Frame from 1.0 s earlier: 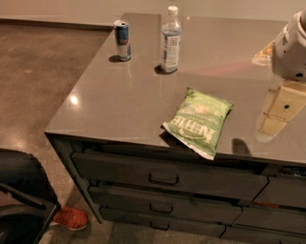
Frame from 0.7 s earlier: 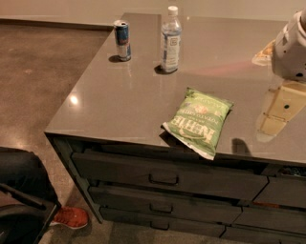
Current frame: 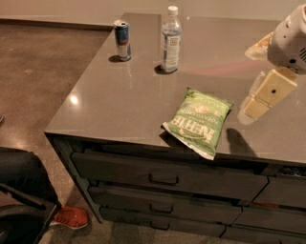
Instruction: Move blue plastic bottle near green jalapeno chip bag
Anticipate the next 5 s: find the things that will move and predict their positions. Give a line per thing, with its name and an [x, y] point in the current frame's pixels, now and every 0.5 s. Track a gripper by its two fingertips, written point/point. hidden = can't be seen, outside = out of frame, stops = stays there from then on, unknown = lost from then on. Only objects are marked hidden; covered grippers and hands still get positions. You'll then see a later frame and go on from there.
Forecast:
robot gripper: [243, 121]/[247, 53] [225, 106]/[245, 49] [208, 91]/[243, 45] [193, 80]/[239, 42] [184, 76]/[230, 43] [174, 73]/[220, 43] [162, 67]/[208, 41] [155, 61]/[199, 38] [153, 55]/[195, 35] [150, 48]/[191, 30] [148, 42]/[186, 25]

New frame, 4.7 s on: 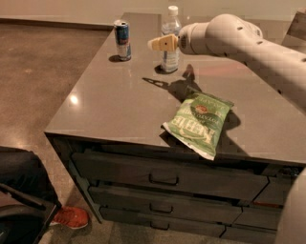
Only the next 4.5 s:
clear plastic water bottle: [171, 42] [171, 42] [171, 41] [174, 38] [182, 37] [189, 46] [192, 55] [191, 60] [190, 62] [190, 63]
robot gripper: [149, 45]/[189, 27] [148, 40]/[184, 24] [153, 35]/[180, 24] [160, 32]/[181, 24] [169, 30]/[190, 23] [177, 37]/[200, 30] [181, 46]/[203, 38] [180, 51]/[202, 43] [178, 53]/[201, 46] [175, 56]/[202, 46]

